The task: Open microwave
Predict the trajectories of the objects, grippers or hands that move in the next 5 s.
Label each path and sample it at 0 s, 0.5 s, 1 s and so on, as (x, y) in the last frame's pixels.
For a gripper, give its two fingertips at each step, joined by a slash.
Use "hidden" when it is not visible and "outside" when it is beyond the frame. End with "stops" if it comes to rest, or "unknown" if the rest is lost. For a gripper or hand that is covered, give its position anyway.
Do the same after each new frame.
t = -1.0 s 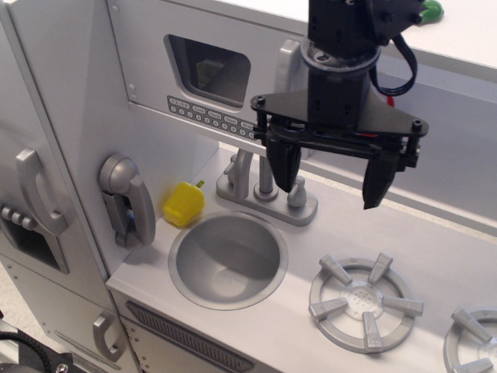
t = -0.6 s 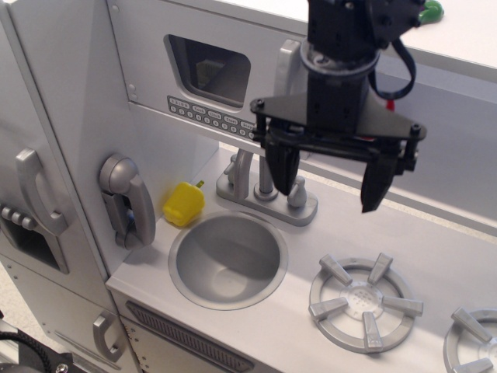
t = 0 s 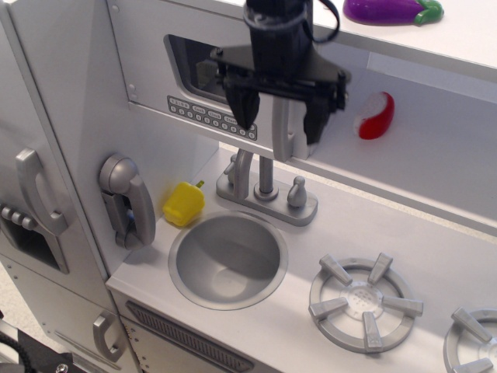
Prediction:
white microwave door with gray handle: (213, 75) (213, 75) (213, 75) (203, 87) (193, 99) (193, 99) (193, 99) (192, 100) (185, 105) (134, 121) (72, 132)
black two-finger gripper: (246, 129)/(312, 144) (245, 102)/(308, 113) (263, 99)/(296, 106) (220, 124)/(252, 134) (176, 150)/(209, 162) (221, 165)/(281, 187) (328, 188)/(407, 214) (312, 136)/(383, 150) (240, 101)/(301, 113) (171, 136)/(233, 148) (102, 128)/(158, 144)

